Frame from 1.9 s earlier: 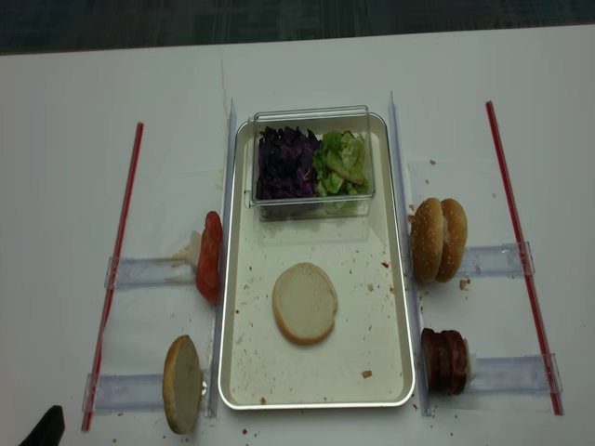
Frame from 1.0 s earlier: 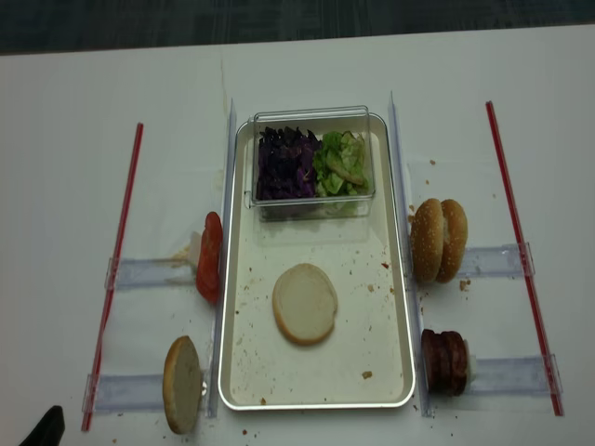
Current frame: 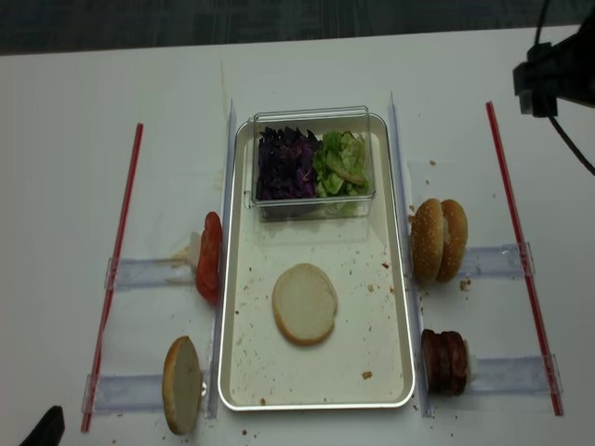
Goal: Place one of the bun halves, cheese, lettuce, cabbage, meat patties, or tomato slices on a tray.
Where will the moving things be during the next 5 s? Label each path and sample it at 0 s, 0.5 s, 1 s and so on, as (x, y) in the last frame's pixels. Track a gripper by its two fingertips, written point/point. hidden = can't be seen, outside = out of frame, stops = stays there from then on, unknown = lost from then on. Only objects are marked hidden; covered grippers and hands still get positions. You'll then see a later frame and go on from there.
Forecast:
right gripper: (539, 117)/(593, 111) (488, 127)/(545, 119) (472, 129)/(528, 124) (451, 132)/(507, 127) (388, 134)/(441, 118) (337, 145)/(390, 121) (324, 154)/(375, 130) (322, 160)/(369, 137) (325, 171)/(367, 151) (333, 177)/(361, 163) (340, 174)/(349, 169)

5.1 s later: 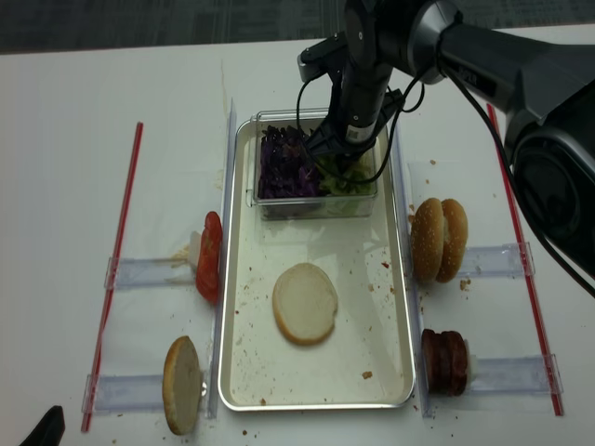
green lettuce leaf: (342, 170) (340, 166) (338, 135) (324, 127) (310, 119) (306, 178) (303, 237) (302, 270) (301, 287) (299, 302) (298, 307)
right gripper: (341, 174)/(347, 171) (341, 168)/(347, 166) (336, 127)/(341, 125) (322, 117)/(327, 114) (308, 106)/(313, 103) (304, 165)/(310, 162) (300, 224)/(306, 220) (299, 256)/(305, 253) (300, 274)/(306, 270) (301, 292)/(307, 288) (302, 298)/(307, 294)

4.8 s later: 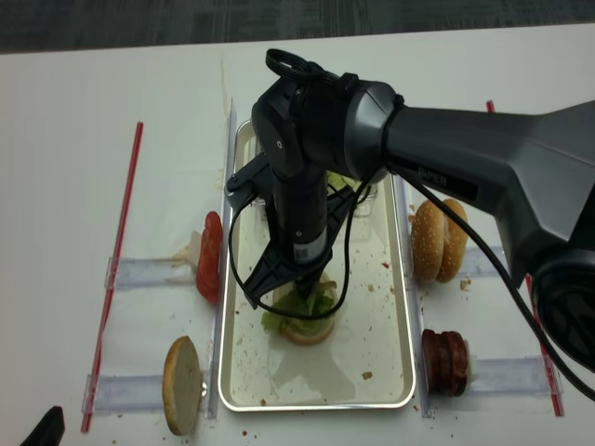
right gripper: (303, 299)/(309, 295) (299, 297)/(305, 292) (294, 302)/(314, 285) (289, 307)/(323, 277) (285, 311)/(331, 270) (288, 314)/(336, 267) (274, 288)/(327, 236) (262, 262)/(320, 205) (264, 253)/(319, 191) (319, 190)/(369, 137) (394, 122)/(456, 91)

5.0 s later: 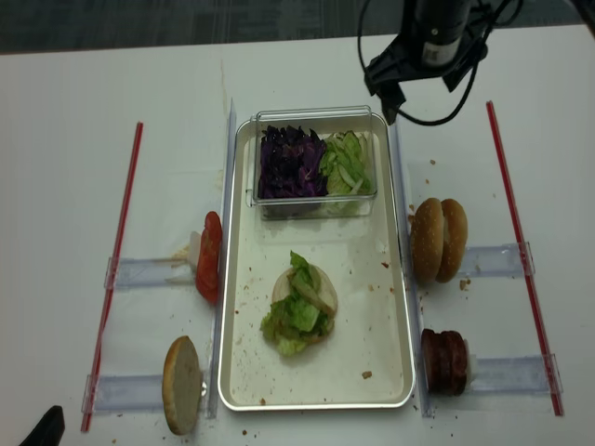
right gripper: (390, 125)/(451, 92) (451, 97)/(516, 76) (491, 87)/(560, 71) (493, 69)/(563, 54) (536, 121)/(584, 109) (560, 151)/(593, 139) outside outside outside outside outside

